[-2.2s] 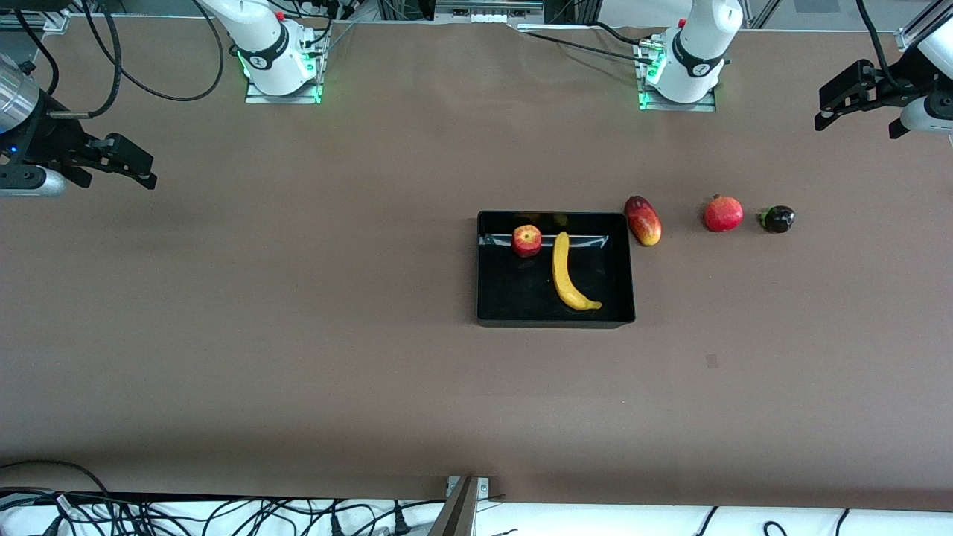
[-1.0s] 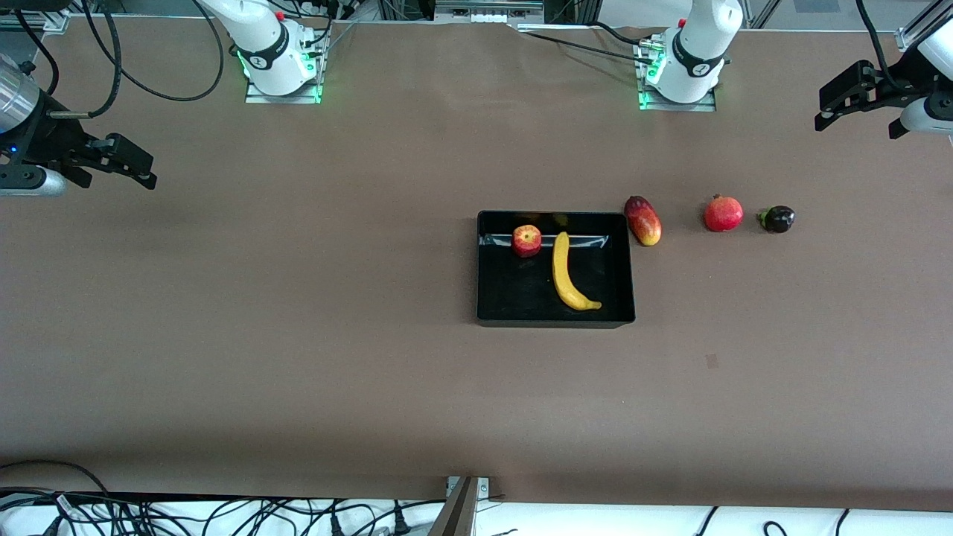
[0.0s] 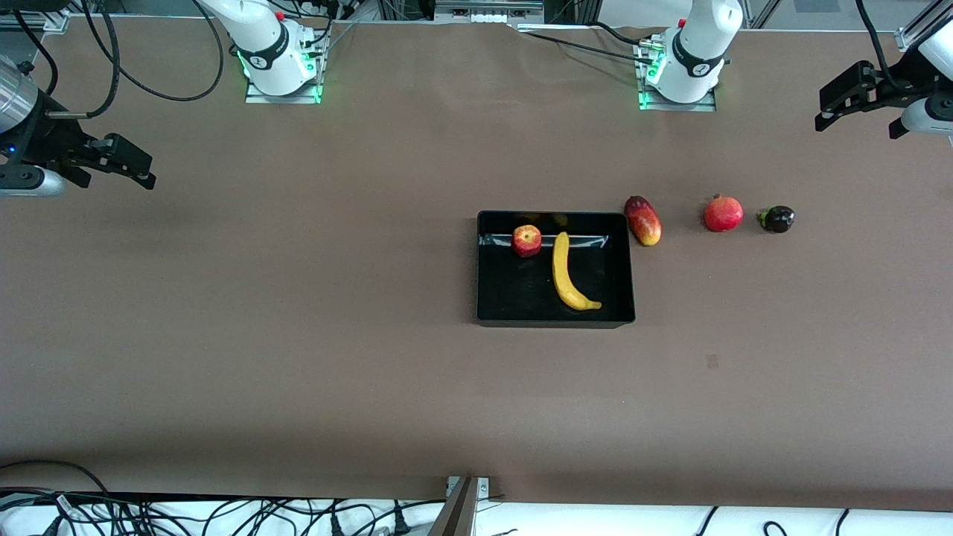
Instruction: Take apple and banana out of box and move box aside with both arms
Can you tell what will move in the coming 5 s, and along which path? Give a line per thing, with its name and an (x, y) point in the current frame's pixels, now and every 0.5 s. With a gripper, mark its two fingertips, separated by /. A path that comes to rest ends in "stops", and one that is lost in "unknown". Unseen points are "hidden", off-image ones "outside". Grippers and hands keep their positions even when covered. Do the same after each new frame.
red-yellow apple: (526, 240) (526, 240) (526, 240) (526, 240) (526, 240) hidden hidden (597, 244) (718, 295) (759, 333) (748, 358)
robot's left gripper: (819, 125)/(887, 133) (810, 131)/(875, 135) (679, 218)/(732, 203) (575, 268)/(617, 250) (512, 262)/(549, 246) (503, 242)/(538, 229) (505, 237)/(529, 228) (539, 237)/(567, 227) (721, 286)/(753, 285) (743, 331)/(772, 333) (731, 351)/(760, 353)

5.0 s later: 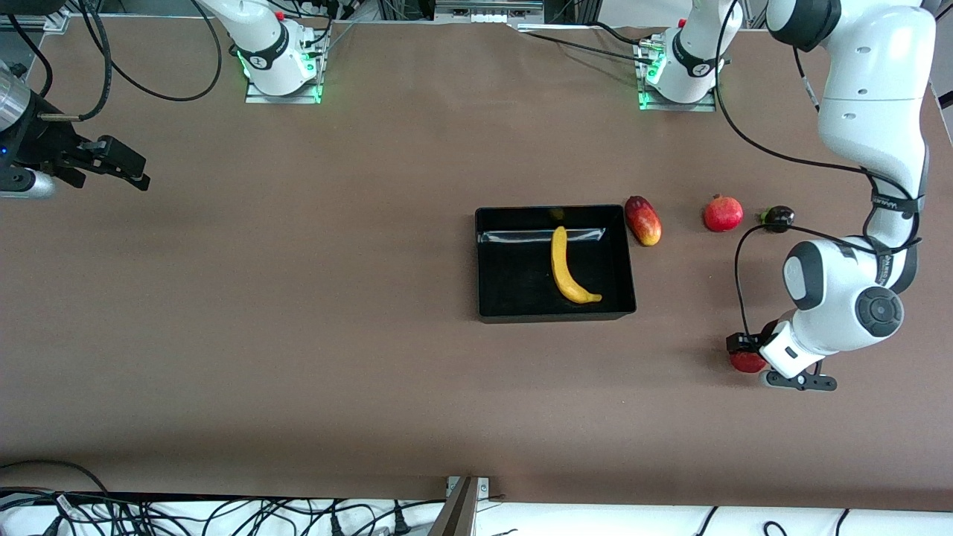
yellow banana: (567, 271) (567, 271) (567, 271) (567, 271) (567, 271) (567, 271) (574, 260) (582, 247) (689, 245) (818, 300) (815, 349)
robot's left gripper: (731, 350)/(760, 353) (727, 353)/(763, 356) (703, 316)/(746, 310) (578, 297)/(617, 280) (558, 288)/(593, 274) (549, 287)/(584, 272) (558, 285)/(572, 278) (570, 264)/(585, 258) (659, 254)/(678, 250) (806, 308)/(824, 309) (795, 361)/(812, 363)

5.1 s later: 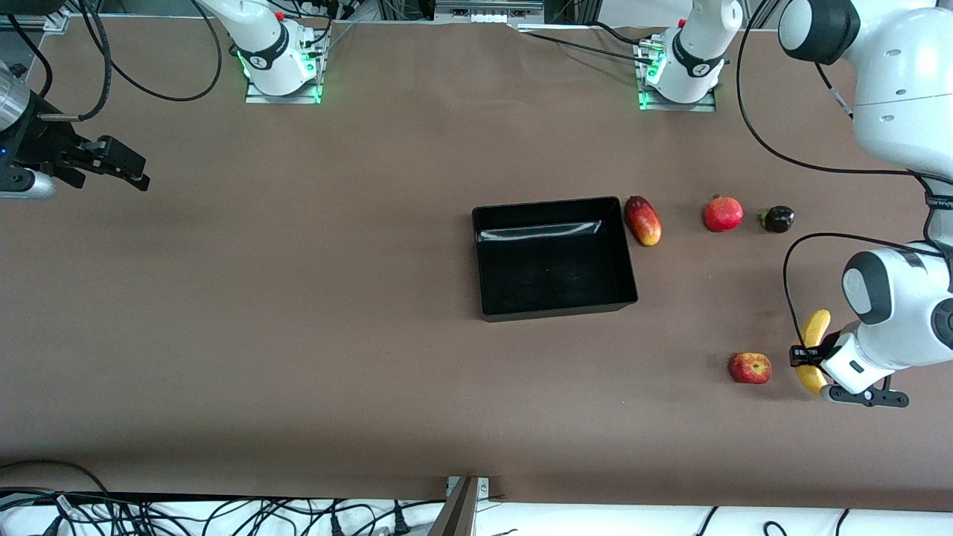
black plastic box: (554, 259) (554, 259) (554, 259) (554, 259) (554, 259) (554, 259) (554, 259) (554, 259) (516, 268) (462, 280) (392, 283)
robot's left gripper: (794, 363)/(811, 364) (795, 367)/(812, 368) (794, 370)/(817, 372) (838, 305)/(892, 311) (791, 190)/(854, 204) (794, 130)/(857, 145) (805, 104)/(869, 110) stops
robot's right gripper: (84, 182)/(144, 185) (85, 182)/(144, 185) (92, 188)/(151, 190) (148, 191)/(205, 188) (273, 212)/(322, 201) (391, 231)/(434, 215) (461, 235)/(497, 218) (467, 249)/(489, 238) (472, 252)/(474, 251) (393, 271)/(395, 270) (230, 290)/(233, 289)

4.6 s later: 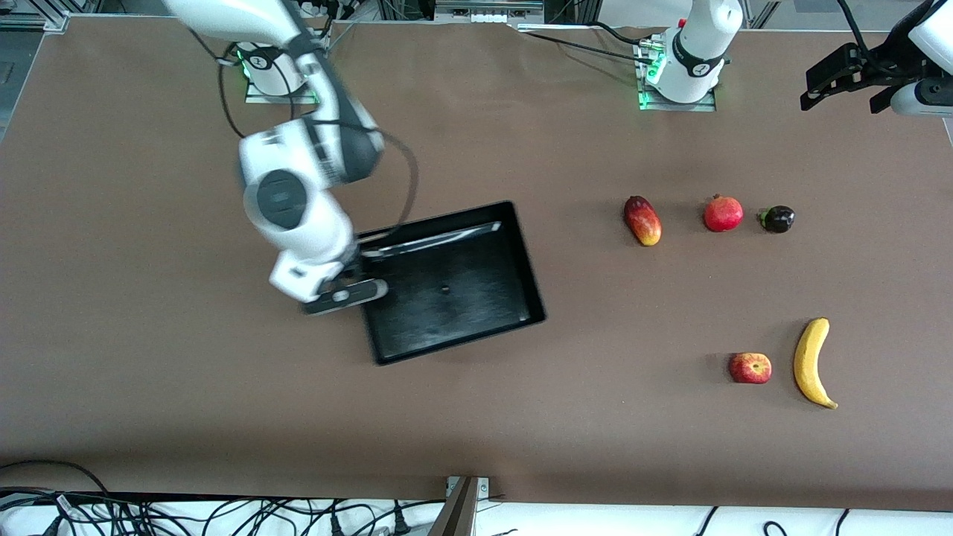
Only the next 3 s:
black plastic box: (448, 283) (373, 284) (297, 284) (268, 282) (269, 278) stops
robot's right gripper: (351, 277)/(353, 277) (210, 286)/(212, 286) (197, 272)/(199, 271) (197, 256)/(199, 256) (199, 250)/(208, 250) (162, 259)/(202, 257) (133, 225)/(184, 224)

